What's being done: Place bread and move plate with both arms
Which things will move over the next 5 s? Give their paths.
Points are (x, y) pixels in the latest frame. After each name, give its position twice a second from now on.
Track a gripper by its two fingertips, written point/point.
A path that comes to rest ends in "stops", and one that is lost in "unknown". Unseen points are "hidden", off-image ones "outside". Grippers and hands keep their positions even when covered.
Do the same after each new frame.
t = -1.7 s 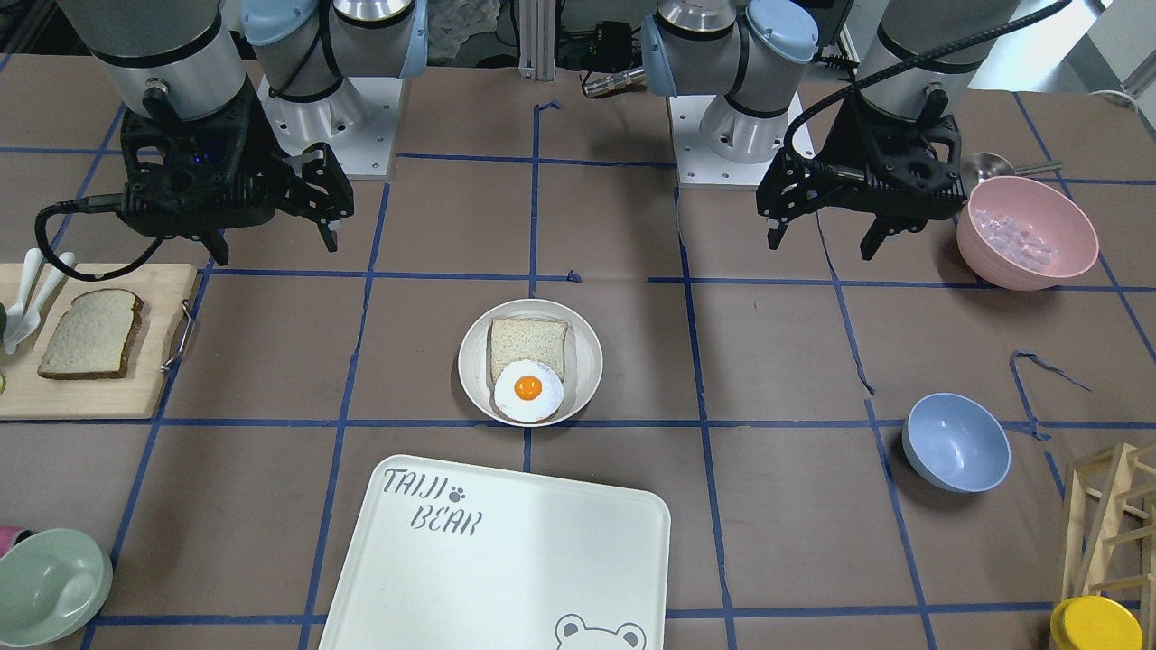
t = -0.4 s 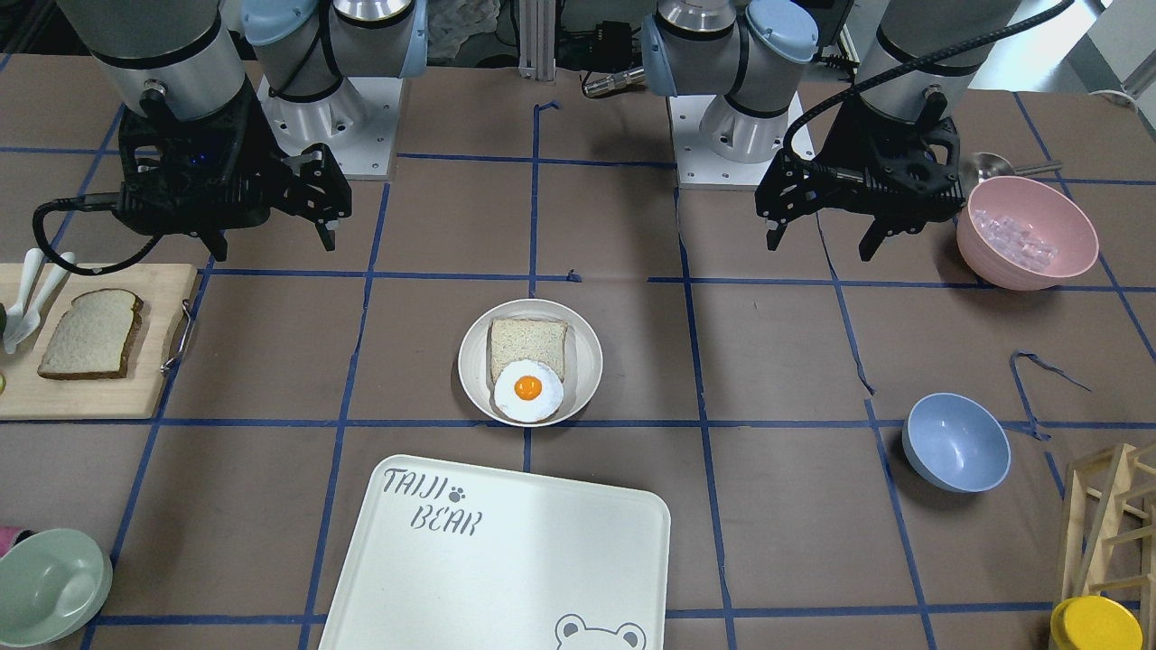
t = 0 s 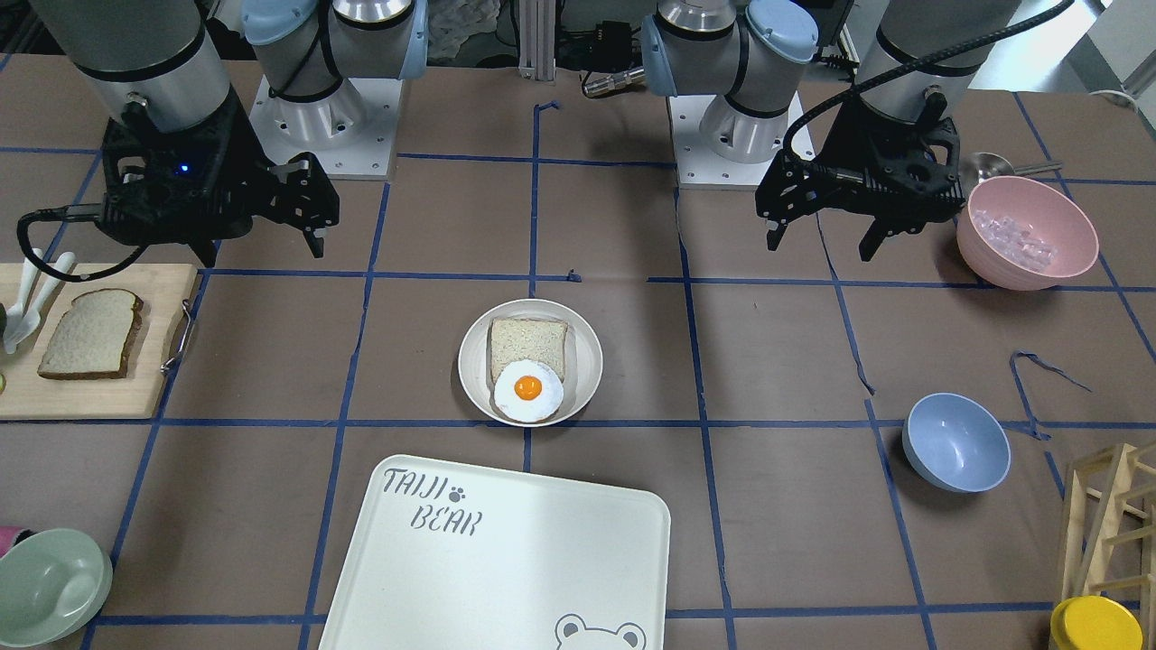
robot's right gripper: (300, 255)/(202, 261) (255, 263)/(158, 264) (213, 266)/(116, 262) (164, 284)/(79, 273) (139, 317)/(66, 302) (152, 341)/(99, 336) (144, 339)/(119, 338) (135, 338)/(131, 338) (126, 336)/(123, 336) (107, 328)/(104, 328) (130, 329)/(128, 329)

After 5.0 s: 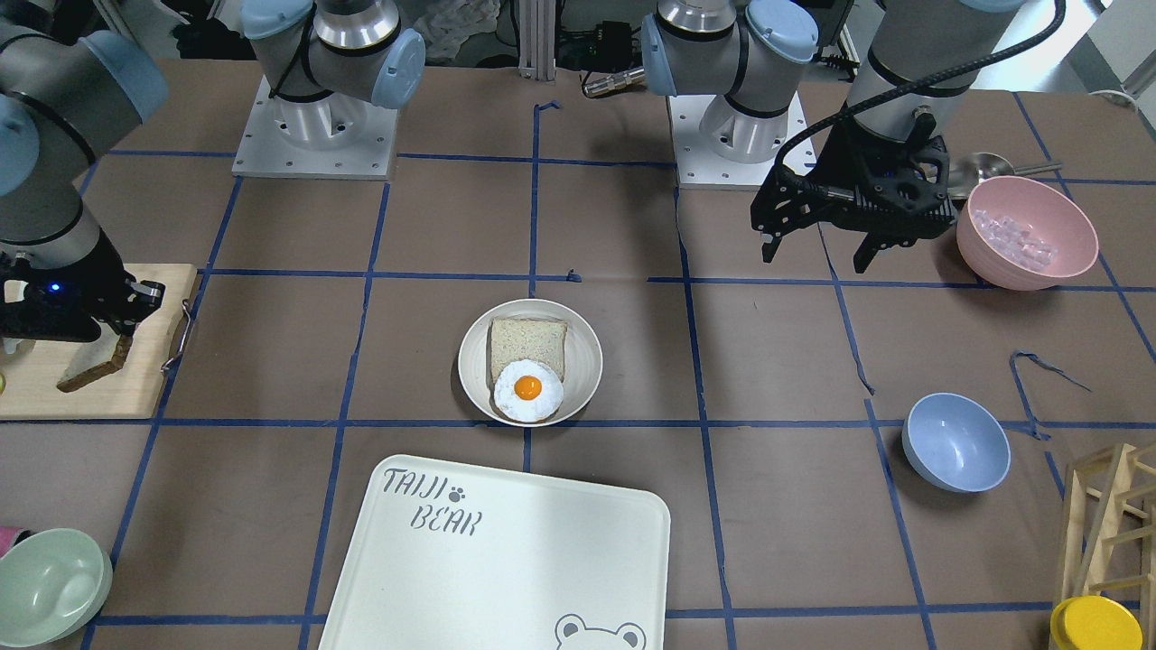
dark-crusted bread slice: (96, 352) (271, 367) (447, 382) (503, 381) (507, 374) (511, 369) (515, 367) stops
robot's left gripper: (850, 267)/(767, 258) (845, 269)/(763, 260) (853, 275)/(769, 267) (853, 276)/(769, 268) (862, 278)/(778, 272) (863, 281)/(780, 274) (864, 285)/(782, 279) (854, 296)/(774, 289) (829, 306)/(756, 300) (806, 328)/(737, 323) (735, 365)/(672, 357)
robot's right gripper: (136, 331)/(134, 331) (311, 357)/(308, 357) (504, 357)/(502, 357) (532, 353)/(530, 353) (533, 349)/(531, 349) (538, 339)/(536, 338) (538, 336)/(536, 336) (582, 334)/(552, 334) (551, 348)/(487, 351) (370, 318)/(279, 334) (293, 247)/(191, 260)

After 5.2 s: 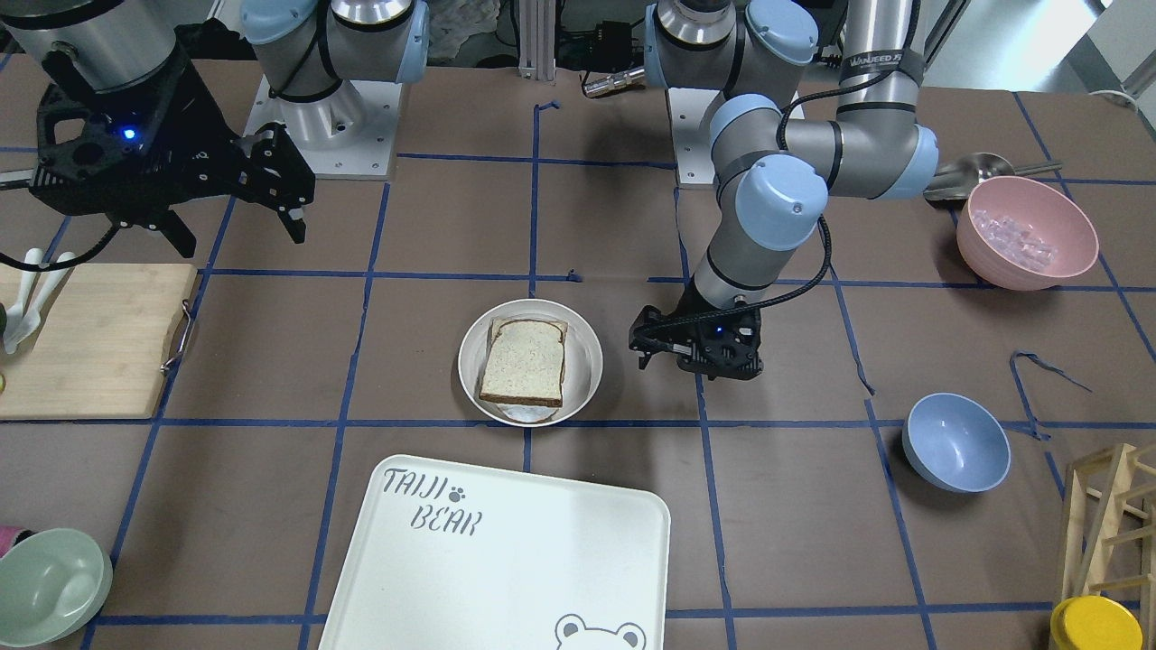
dark-crusted bread slice: (522, 363) (522, 363) (523, 363) (523, 363) (522, 376) (518, 401) (514, 425) (505, 475) (492, 537) (480, 594) (480, 594)
round white plate: (529, 361) (529, 361) (530, 361) (531, 361) (531, 373) (530, 396) (529, 419) (522, 464) (512, 520) (502, 572) (502, 572)
pale bread slice: (527, 350) (527, 350) (528, 350) (529, 350) (529, 362) (527, 384) (526, 406) (518, 451) (507, 506) (497, 558) (497, 558)
fried egg: (527, 390) (527, 390) (528, 390) (529, 390) (528, 405) (526, 432) (524, 459) (519, 505) (511, 562) (504, 614) (504, 614)
robot's left gripper: (706, 373)/(643, 363) (657, 375)/(598, 363) (639, 374)/(588, 362) (625, 373)/(584, 363) (601, 374)/(597, 373) (601, 377)/(597, 376) (606, 403)/(603, 402) (607, 504)/(604, 503) (595, 569)/(592, 569) (620, 578)/(576, 575) (737, 537)/(662, 539)
robot's right gripper: (297, 236)/(197, 249) (306, 223)/(210, 236) stops

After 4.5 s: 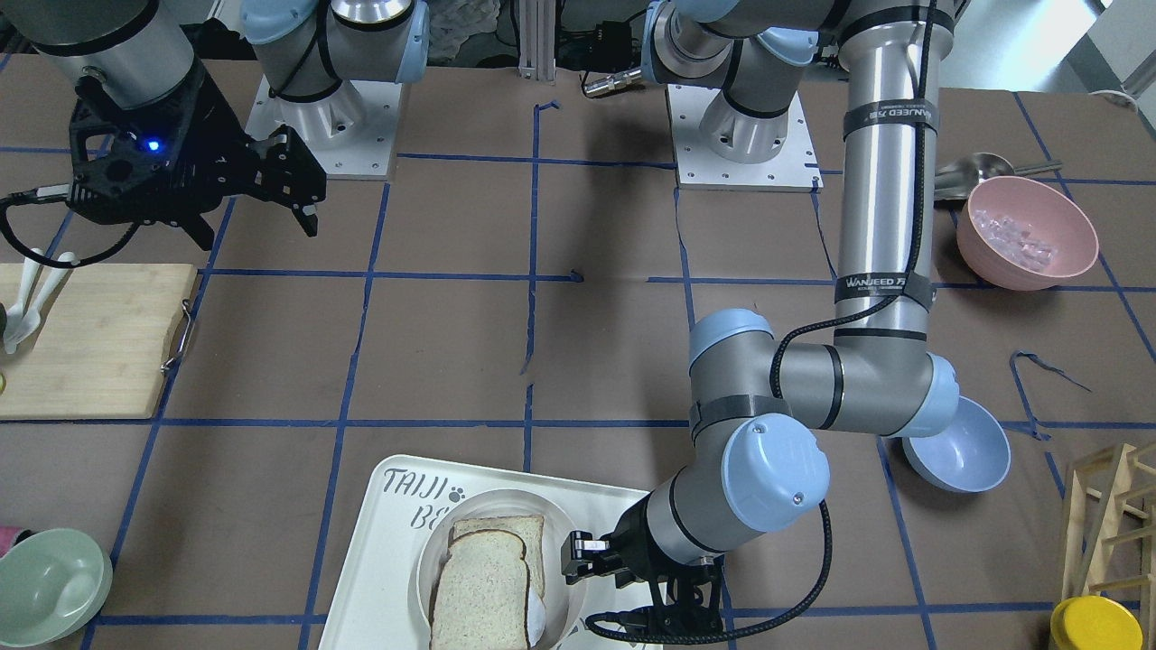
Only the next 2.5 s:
robot's left gripper: (615, 578)/(575, 575) (729, 543)/(655, 545) (813, 430)/(734, 435) (875, 309)/(792, 314) (853, 273)/(774, 276) (847, 256)/(769, 258)
robot's right gripper: (310, 229)/(216, 241) (310, 229)/(216, 241) (310, 229)/(216, 241) (309, 229)/(215, 241) (291, 226)/(193, 227) (298, 224)/(201, 222)

